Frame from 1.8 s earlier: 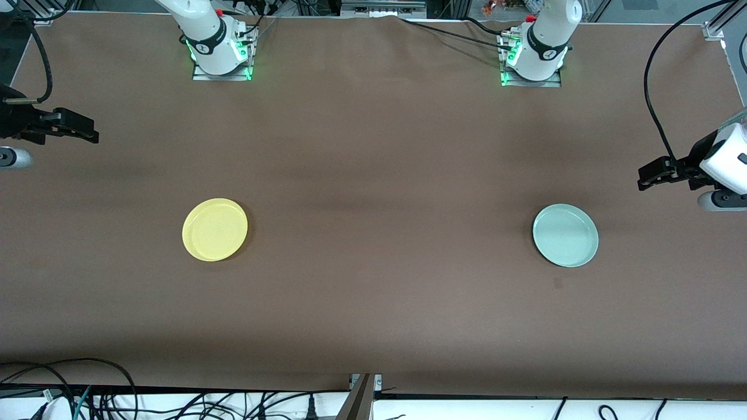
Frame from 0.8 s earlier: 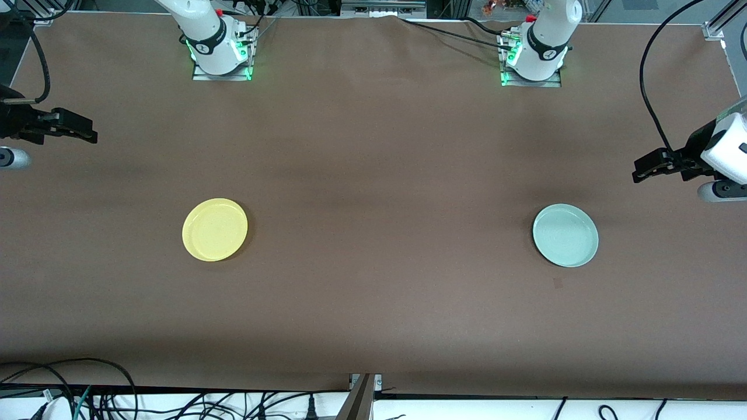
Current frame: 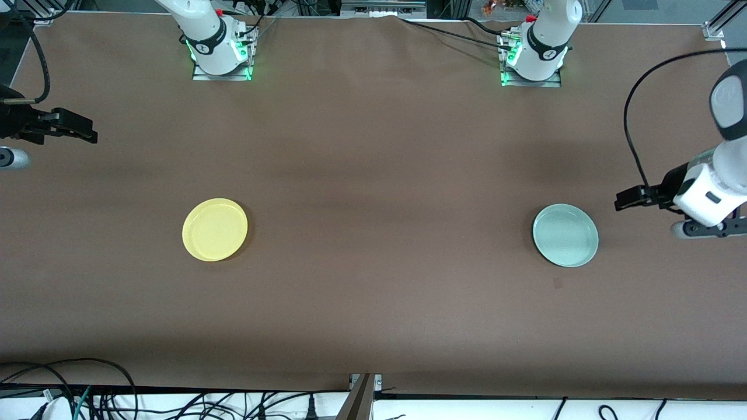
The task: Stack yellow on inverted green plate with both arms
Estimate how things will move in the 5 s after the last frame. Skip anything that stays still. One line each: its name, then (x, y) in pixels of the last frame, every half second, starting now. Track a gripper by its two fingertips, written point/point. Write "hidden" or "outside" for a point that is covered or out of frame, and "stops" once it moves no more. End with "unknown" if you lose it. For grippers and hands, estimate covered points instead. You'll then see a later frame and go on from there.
green plate: (566, 234) (566, 234) (566, 234) (566, 234) (566, 234) (569, 233) (573, 230) (565, 226) (530, 223) (483, 223) (448, 223)
robot's left gripper: (617, 206)/(657, 204) (603, 230)/(638, 227) (589, 225)/(621, 222) (583, 226)/(613, 223) (582, 227)/(605, 224) (590, 228)/(596, 227) (602, 226)/(603, 226) (606, 225)/(608, 225) (565, 219)/(567, 219) (508, 208)/(510, 207) (465, 212)/(466, 212)

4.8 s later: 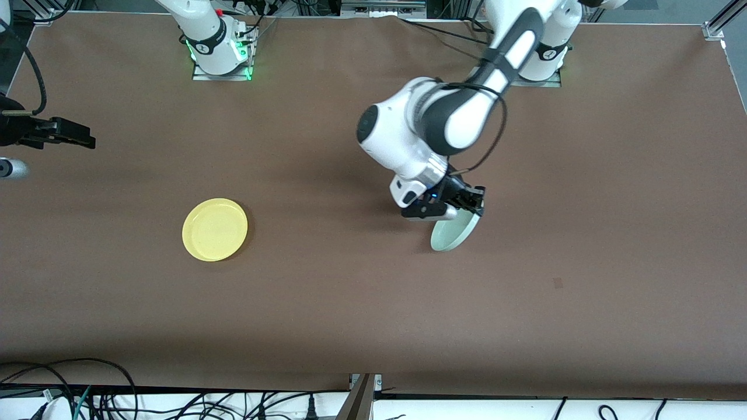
green plate: (456, 224) (433, 221) (413, 219) (405, 218) (398, 216) (387, 205) (381, 200) (379, 201) stops
yellow plate: (215, 230) (215, 230) (215, 230) (215, 230) (215, 230) (215, 230) (215, 230) (216, 228) (218, 227) (242, 221) (268, 214)
robot's left gripper: (481, 212)/(482, 212) (441, 210)/(442, 209) (423, 204)/(423, 204) (415, 204)/(415, 204) (403, 199)/(403, 199) (390, 186)/(392, 184) (376, 174)/(387, 164) (360, 163)/(377, 155) (350, 175)/(377, 170) (373, 193)/(409, 190) (434, 203)/(476, 201)
robot's right gripper: (45, 144)/(92, 143) (50, 156)/(93, 157) (102, 196)/(134, 198) (142, 215)/(171, 217) (162, 219)/(190, 220) (169, 218)/(195, 221) (172, 219)/(197, 222) (184, 221)/(193, 222) (188, 221)/(189, 221) (194, 220)/(194, 220) (231, 215)/(232, 215)

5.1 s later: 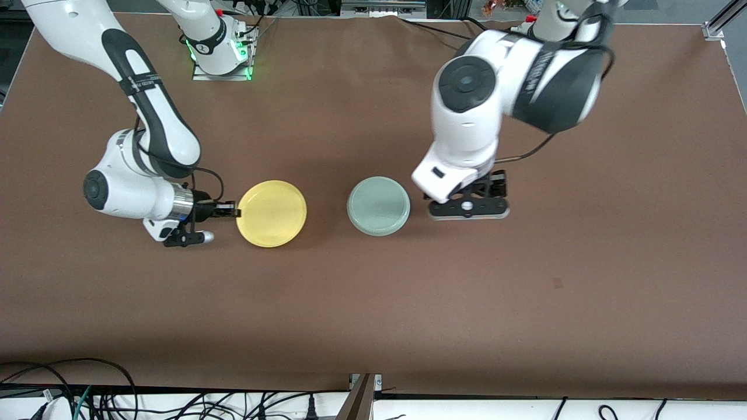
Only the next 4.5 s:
yellow plate: (271, 213) (320, 203) (356, 194) (371, 190) (374, 192) (378, 195) stops
robot's left gripper: (441, 201)/(485, 200) (517, 181)/(566, 179) (584, 151)/(637, 148) (621, 149)/(670, 147) (619, 143)/(664, 139) (641, 146)/(688, 142) (648, 151)/(695, 147) (637, 152)/(684, 149) stops
robot's right gripper: (238, 214)/(238, 214) (287, 205)/(287, 205) (335, 188)/(336, 188) (341, 189)/(341, 189) (348, 191)/(349, 191) (348, 193)/(348, 193) (347, 194)/(349, 194) (305, 207)/(330, 205) (223, 211)/(260, 205) (123, 183)/(165, 180)

